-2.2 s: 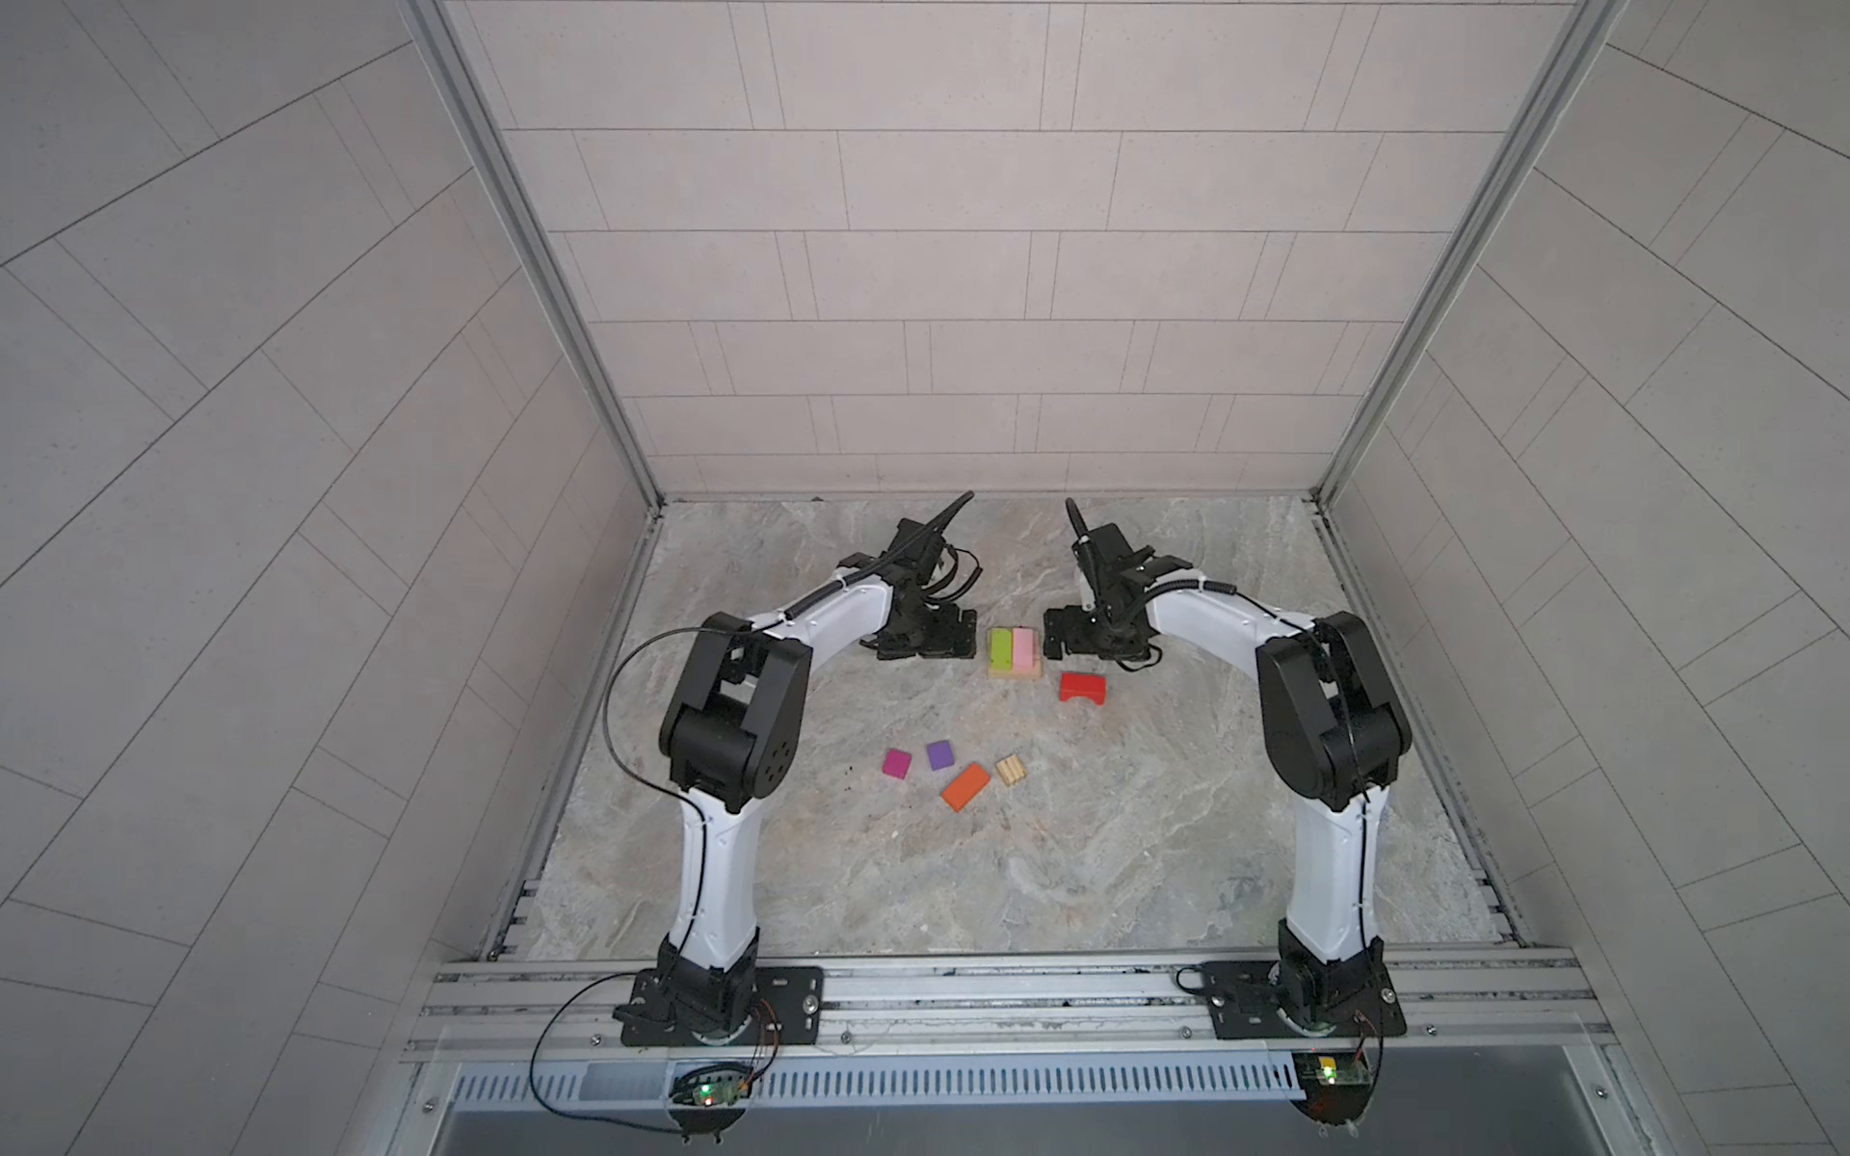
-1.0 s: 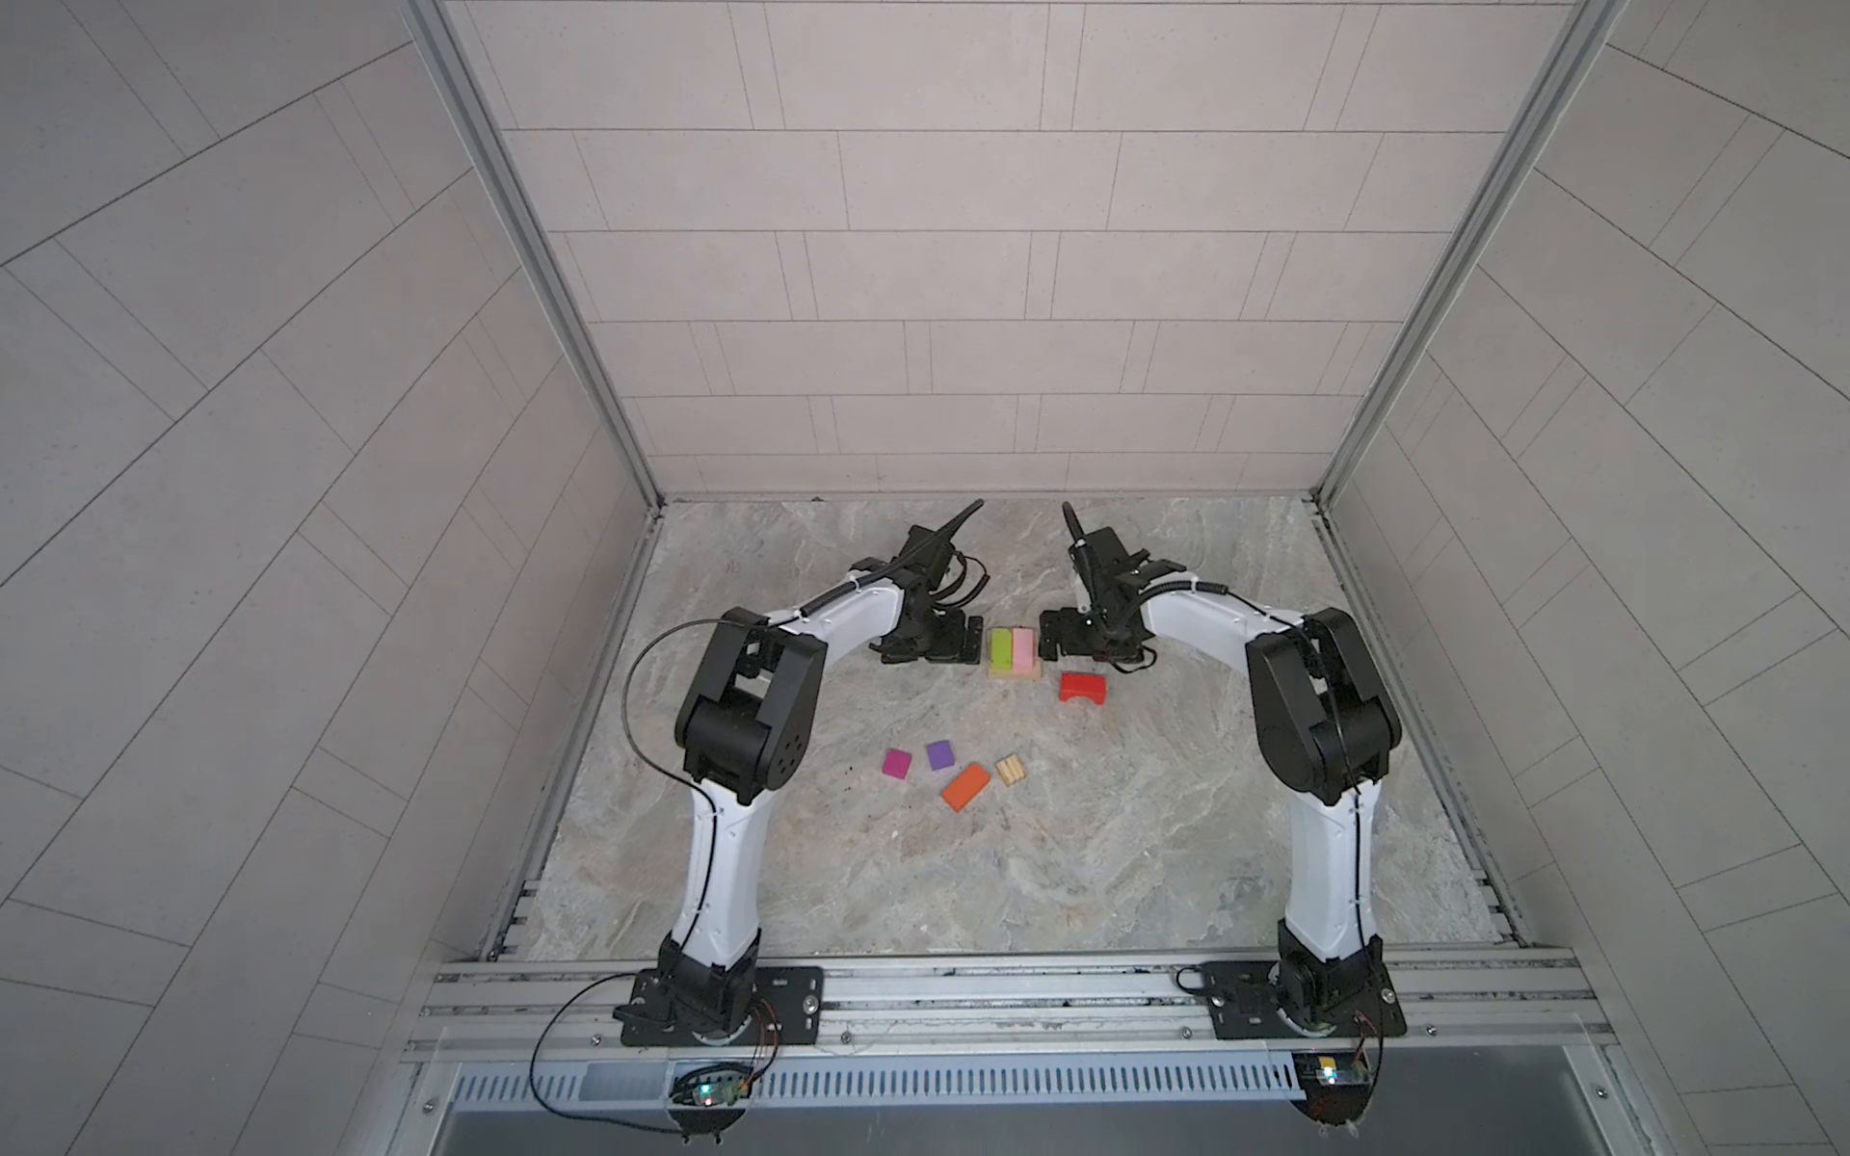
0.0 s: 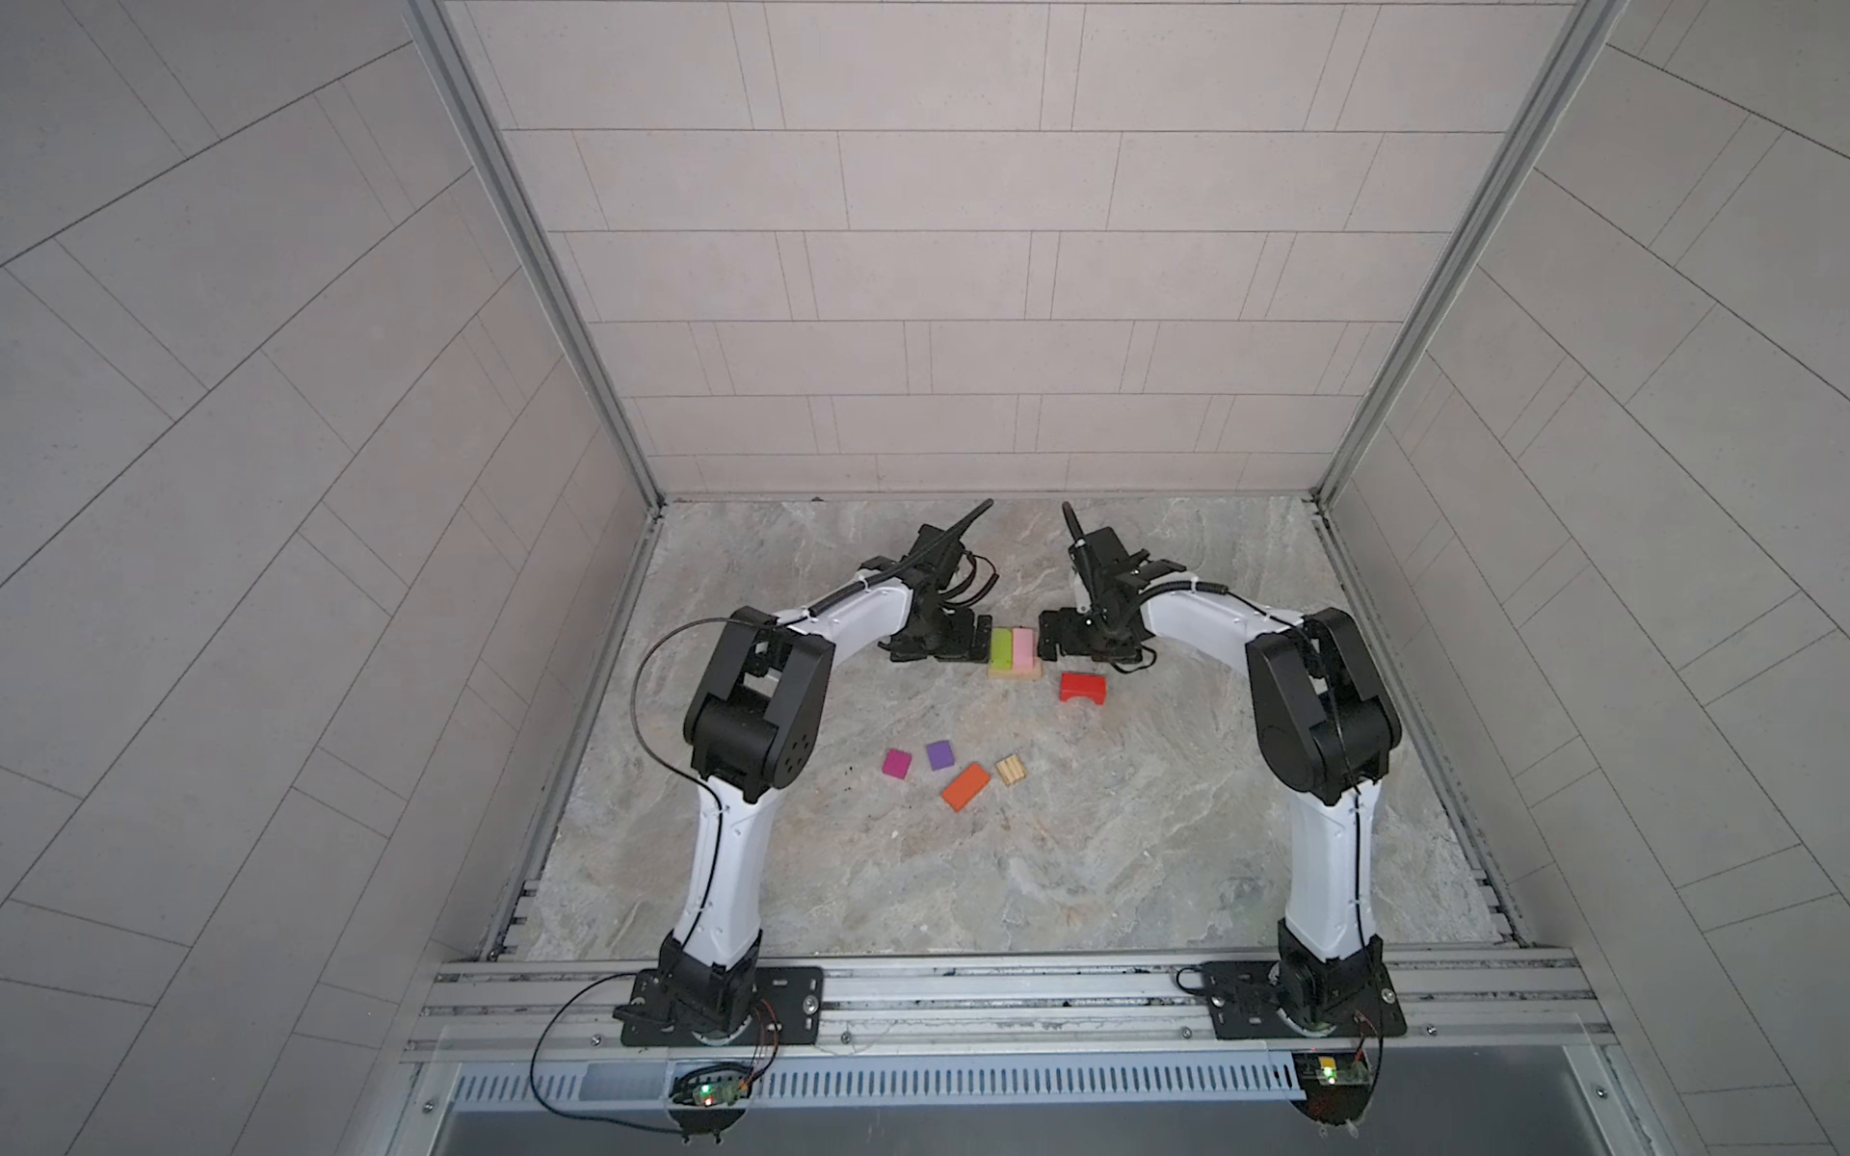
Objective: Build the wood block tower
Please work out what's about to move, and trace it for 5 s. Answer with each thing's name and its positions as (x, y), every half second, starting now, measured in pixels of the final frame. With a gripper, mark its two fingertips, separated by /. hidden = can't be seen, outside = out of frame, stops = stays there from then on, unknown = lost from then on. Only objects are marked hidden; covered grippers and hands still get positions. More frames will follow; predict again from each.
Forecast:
right gripper: (1041, 642)/(1046, 642) (1041, 642)/(1046, 642) (1041, 642)/(1046, 642) (1041, 642)/(1046, 642) (1041, 642)/(1046, 642) (1041, 642)/(1046, 642) (1041, 642)/(1046, 642) (1044, 641)/(1052, 641) (1071, 640)/(1092, 640) (1083, 646)/(1124, 646) (1069, 663)/(1129, 662)

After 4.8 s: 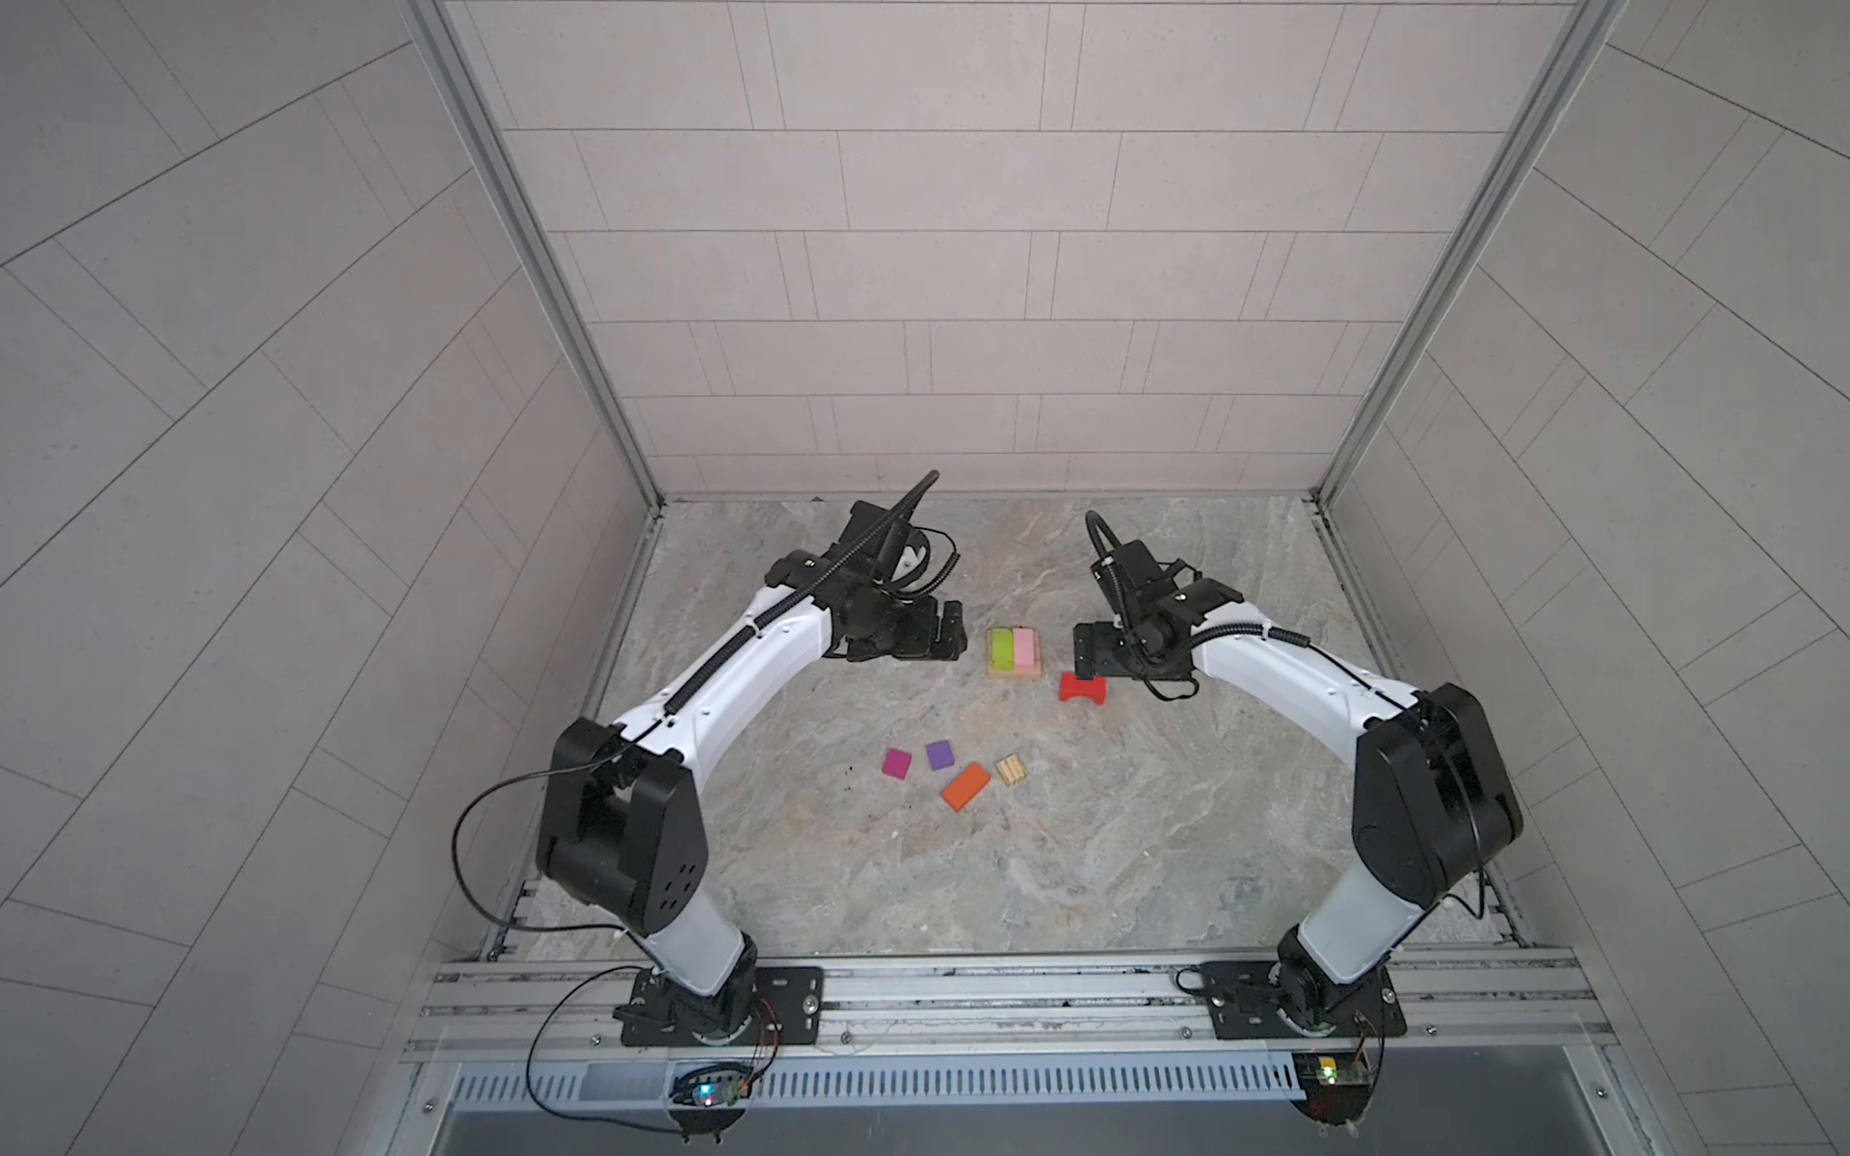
left gripper: (963, 633)/(963, 639) (939, 647)/(939, 653) (934, 633)/(934, 639) (931, 633)/(931, 639) (923, 635)/(923, 640) stops
right gripper: (1078, 656)/(1136, 656) (1055, 673)/(1119, 670) (1052, 676)/(1116, 676) (1055, 684)/(1110, 684) (1055, 672)/(1107, 672) (1049, 651)/(1098, 651) (1023, 622)/(1073, 622) (997, 624)/(1046, 624) stops

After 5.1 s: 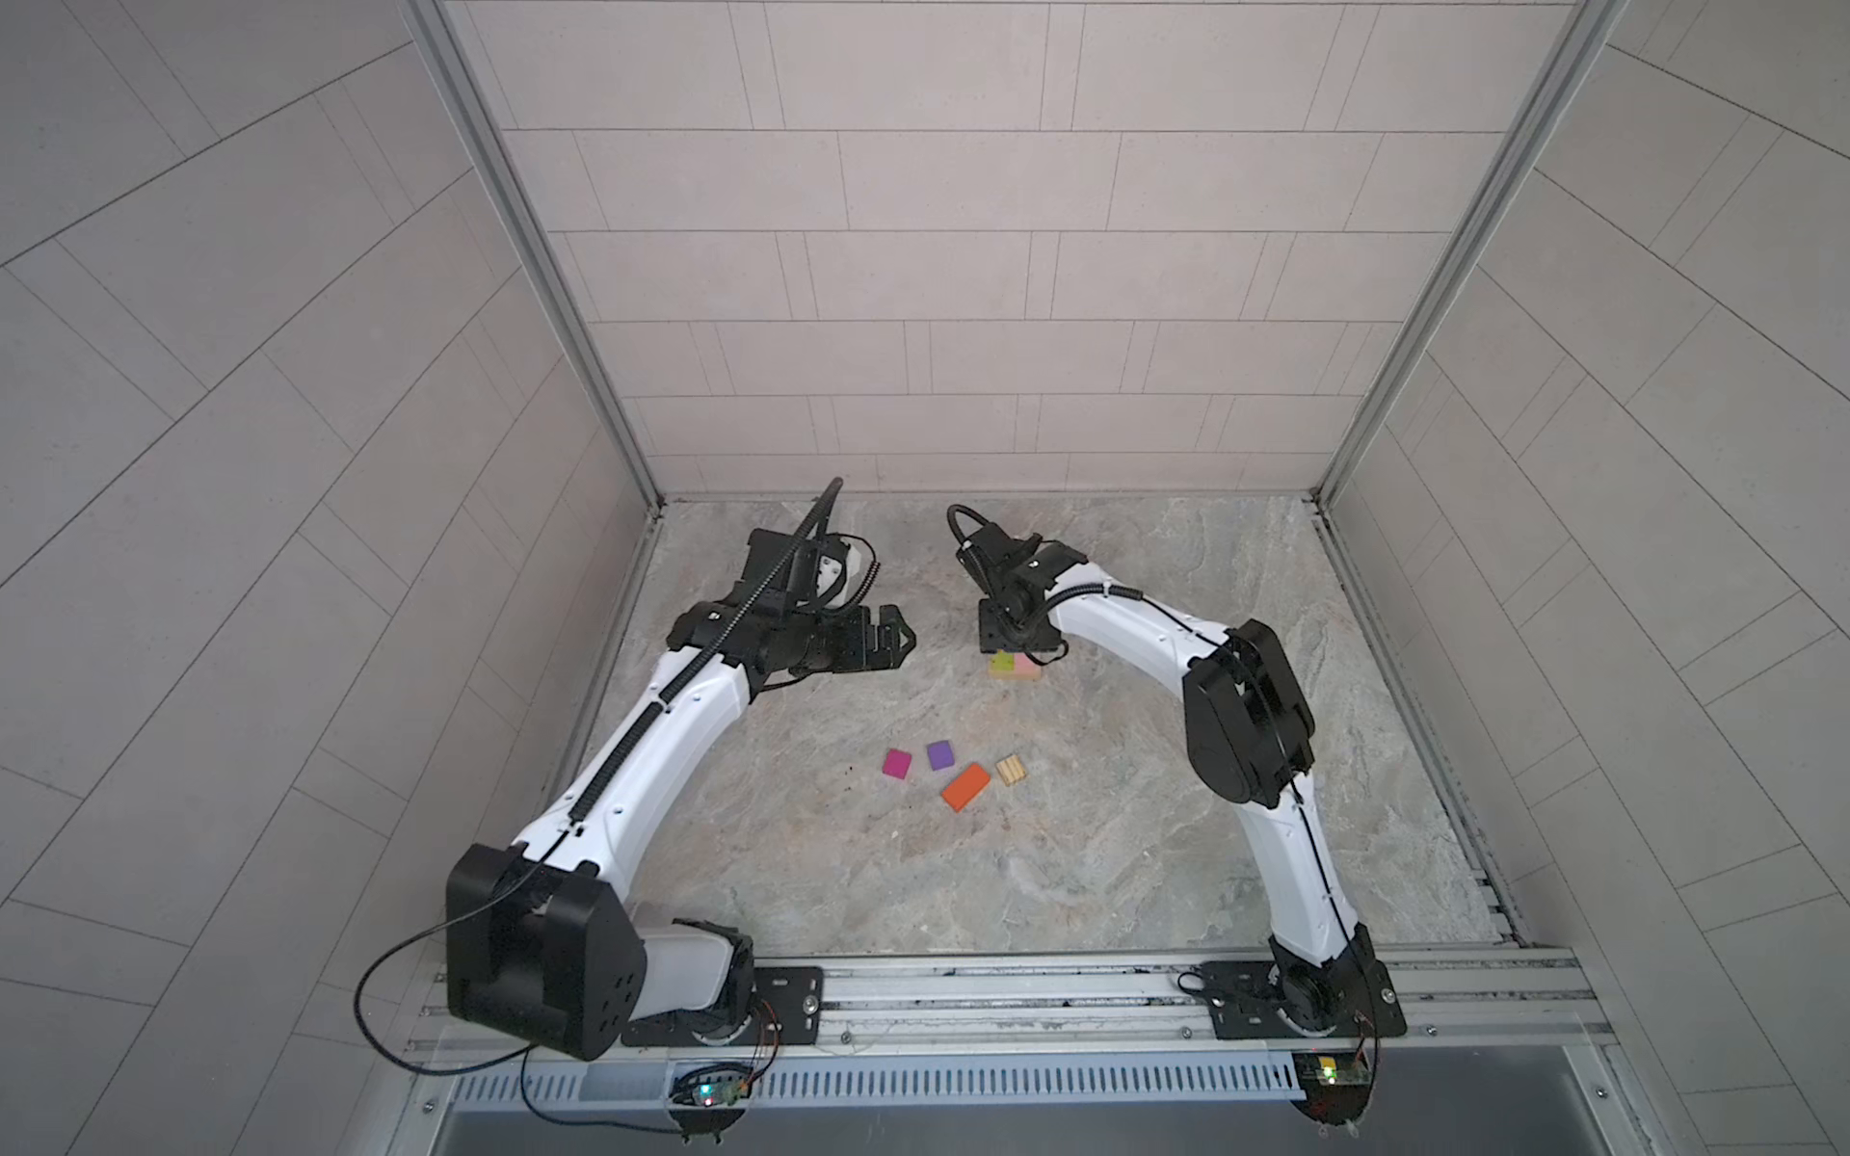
right gripper: (989, 633)/(1035, 633) (989, 633)/(1035, 633) (989, 633)/(1035, 633) (989, 633)/(1035, 633) (989, 633)/(1035, 633) (985, 633)/(1037, 633) (978, 633)/(1041, 633) (976, 637)/(1047, 635) (1002, 653)/(1072, 645) (1023, 695)/(1088, 680) (997, 750)/(1055, 722)

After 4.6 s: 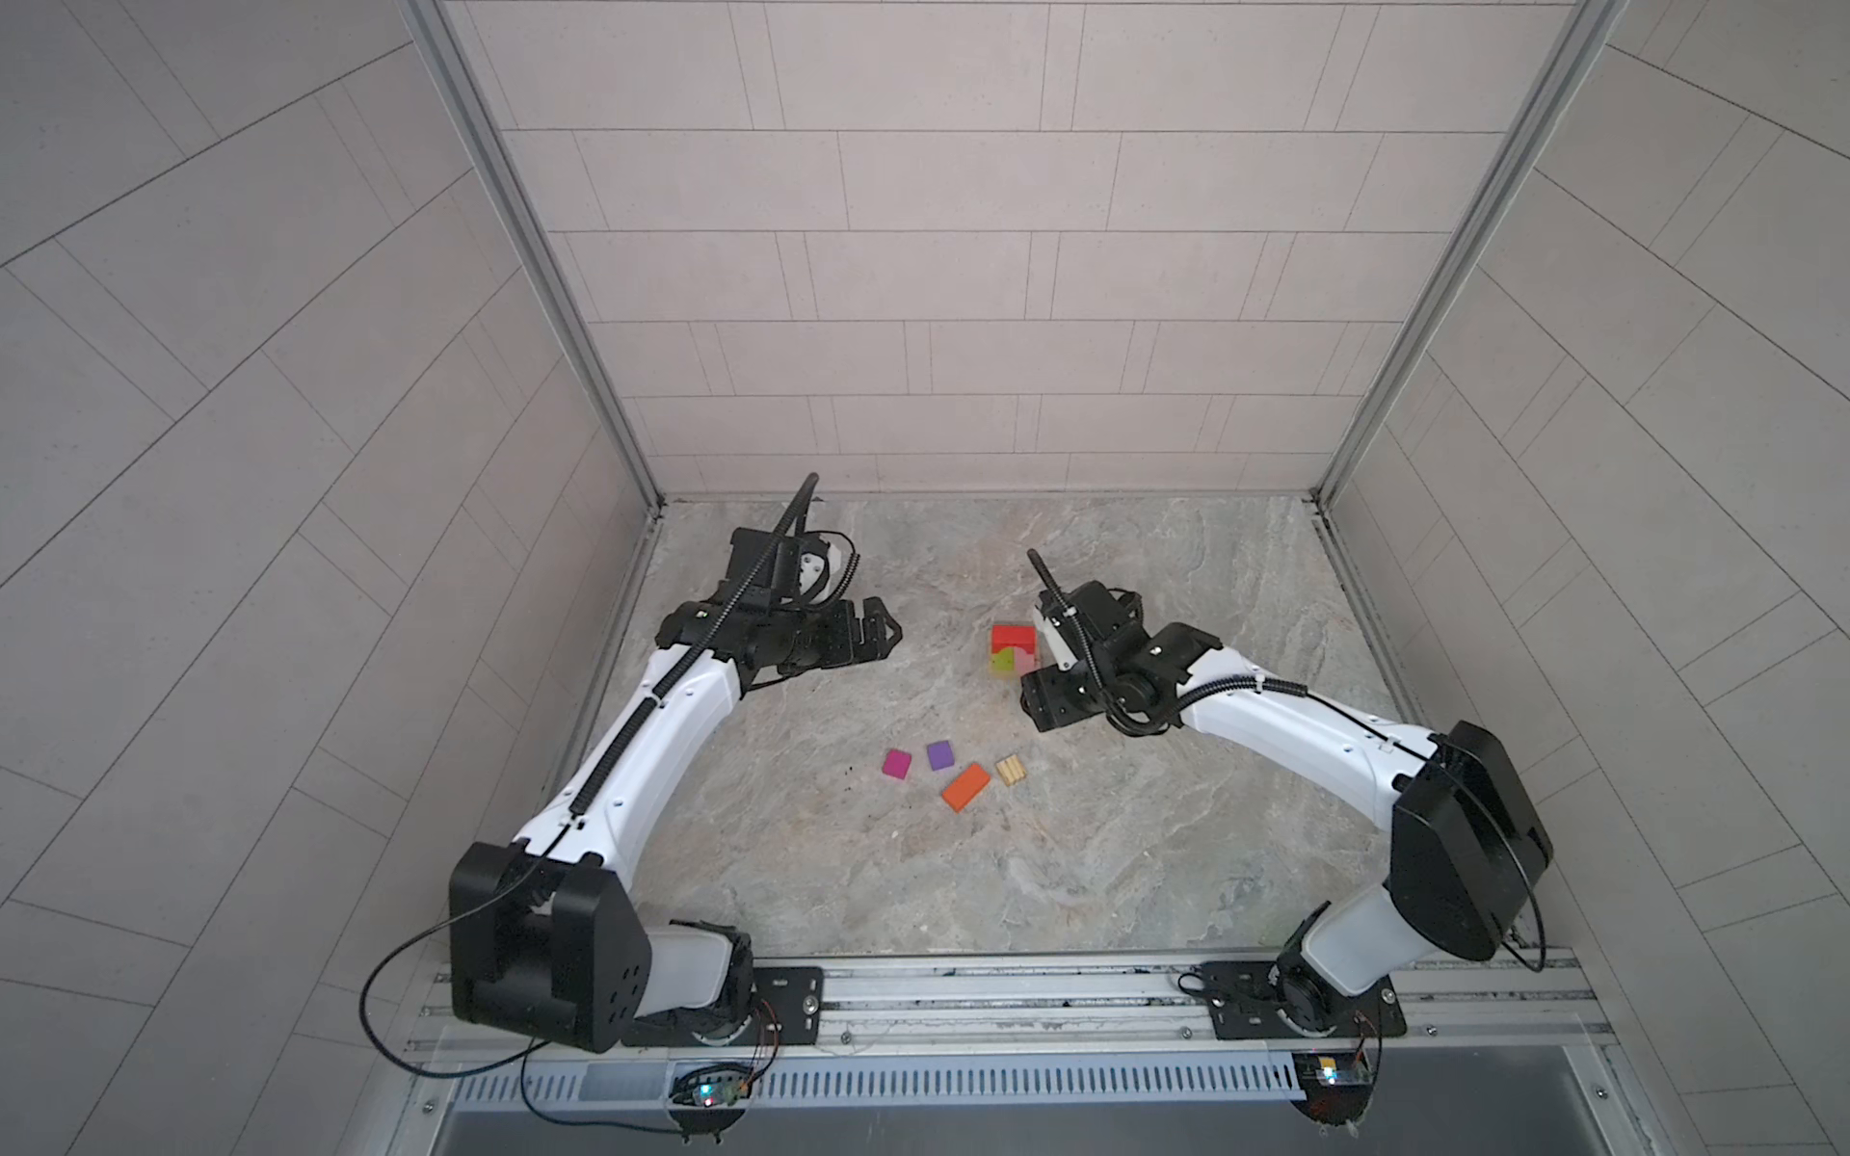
right gripper: (1026, 705)/(1090, 688) (989, 761)/(1046, 731) (958, 806)/(1010, 766) (947, 806)/(999, 766) (944, 803)/(989, 768) (954, 779)/(995, 750) (968, 743)/(1011, 719) (982, 700)/(1026, 683) (987, 639)/(1036, 635) (981, 618)/(1030, 618) (985, 619)/(1034, 619)

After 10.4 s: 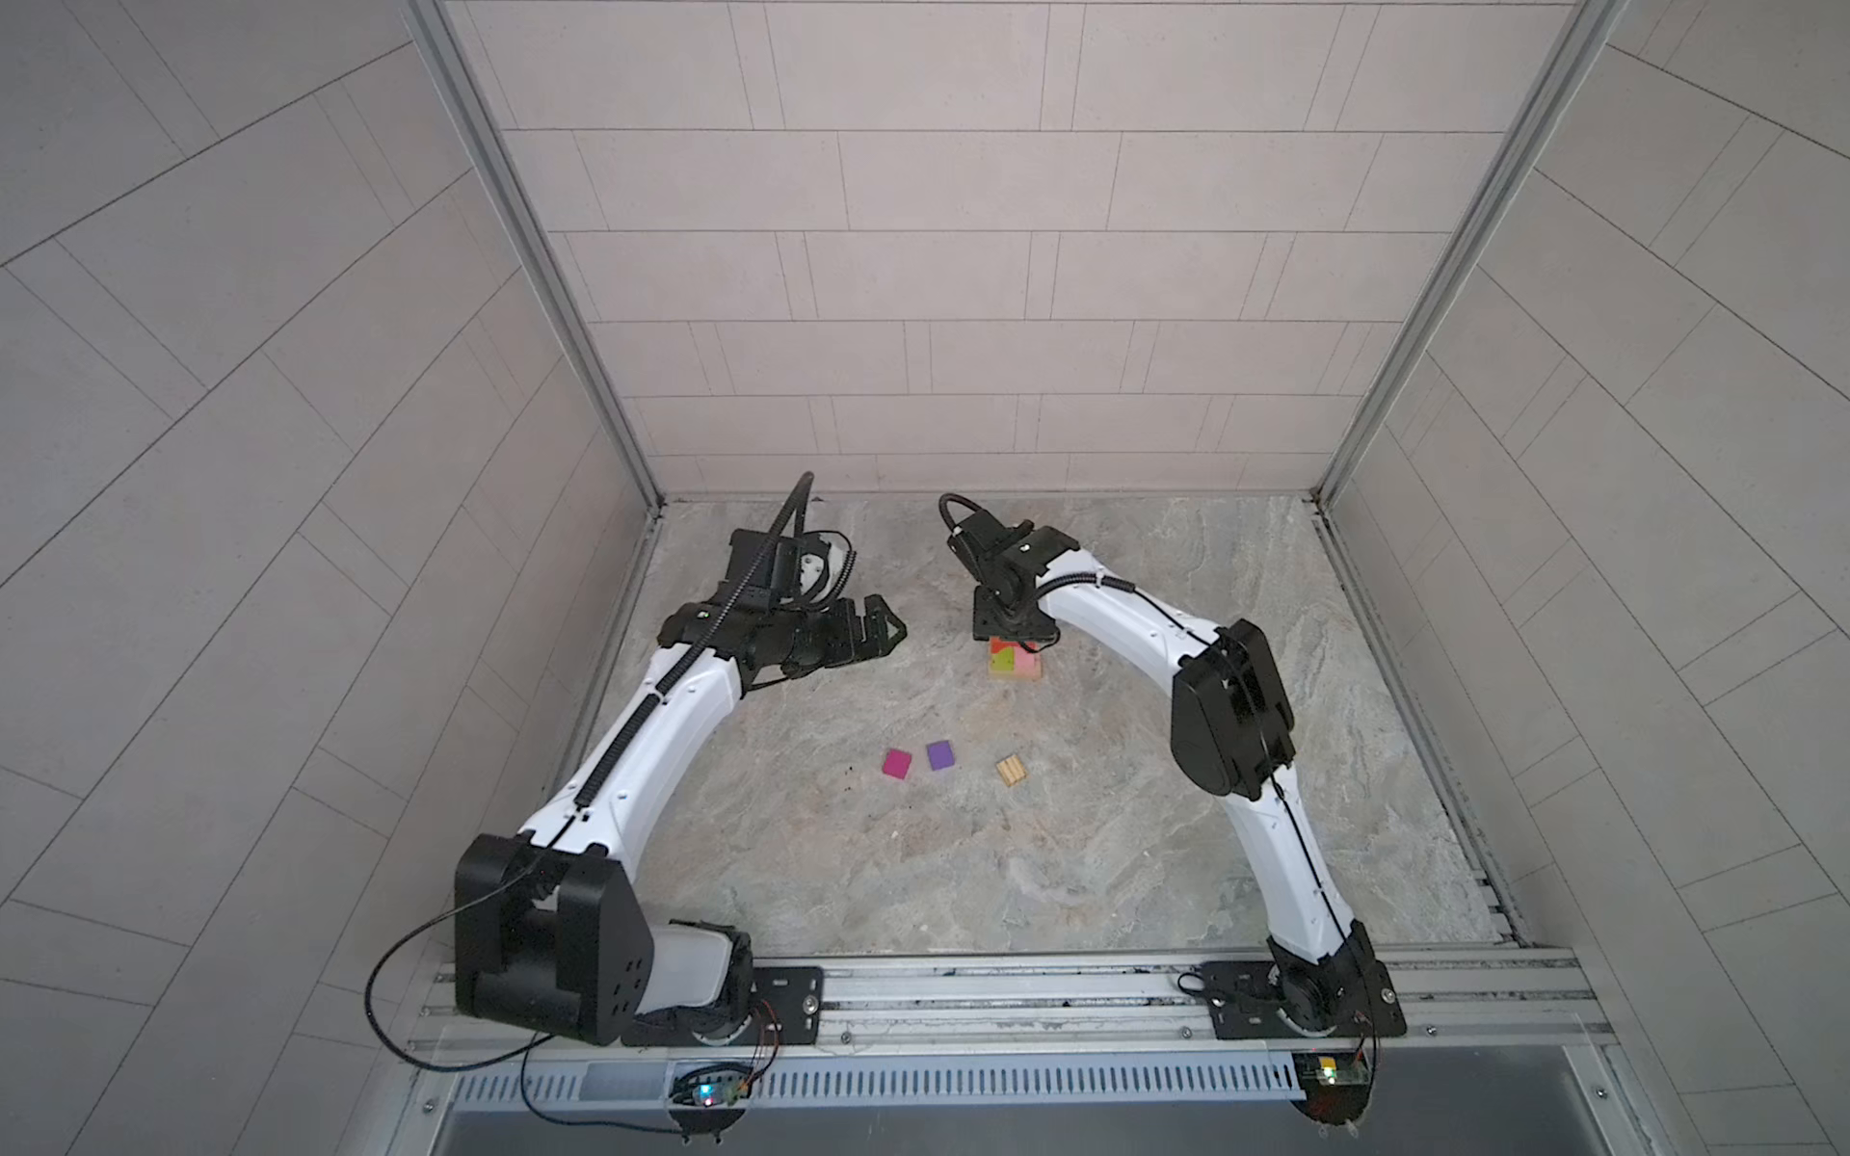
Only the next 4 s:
right gripper: (986, 624)/(1035, 627) (986, 624)/(1035, 627) (981, 624)/(1039, 626) (976, 624)/(1042, 625) (983, 624)/(1052, 621) (1026, 673)/(1093, 659) (1026, 740)/(1084, 714) (1009, 759)/(1061, 733) (991, 777)/(1038, 751)

